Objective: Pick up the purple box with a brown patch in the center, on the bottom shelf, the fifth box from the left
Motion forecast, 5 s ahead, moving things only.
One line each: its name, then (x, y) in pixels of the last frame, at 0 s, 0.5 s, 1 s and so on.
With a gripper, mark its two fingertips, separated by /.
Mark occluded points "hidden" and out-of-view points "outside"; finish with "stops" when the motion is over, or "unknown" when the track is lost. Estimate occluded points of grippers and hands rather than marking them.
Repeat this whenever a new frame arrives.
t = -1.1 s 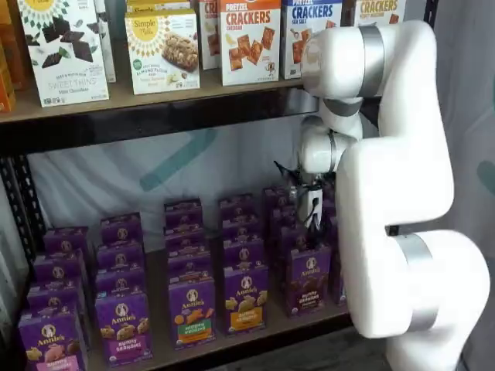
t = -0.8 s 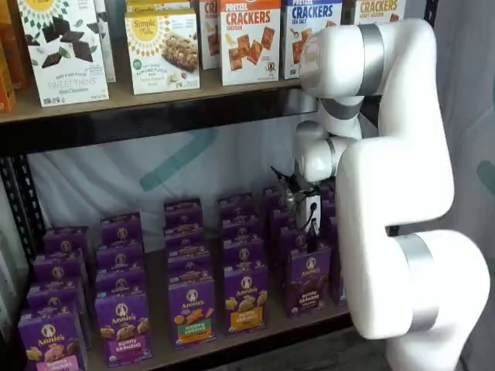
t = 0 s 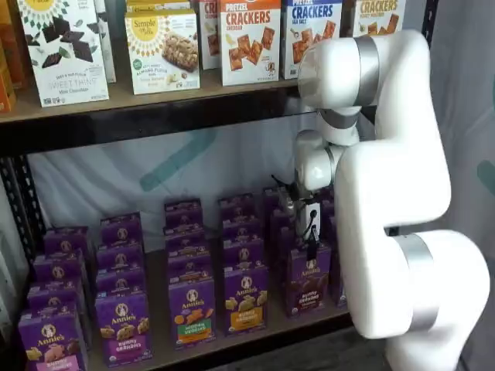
robot gripper: (312, 259)/(306, 246) (311, 262)/(306, 248) (311, 265)/(306, 252) (312, 269)/(307, 255) (313, 273)/(308, 259) (312, 274)/(307, 261) (310, 274)/(306, 263) (309, 273)/(306, 264) (308, 271)/(306, 264) (310, 271)/(308, 264) (313, 272)/(311, 265)

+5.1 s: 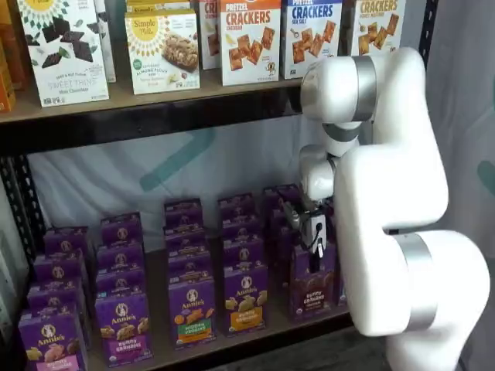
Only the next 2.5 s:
purple box with brown patch: (312, 282) (314, 286) (313, 291) (313, 297) (312, 301) (305, 301)
robot gripper: (314, 272)/(312, 265) (316, 276)/(314, 269) (316, 281)/(313, 274) (316, 287)/(314, 280) (315, 292)/(312, 284) (308, 292)/(306, 284)

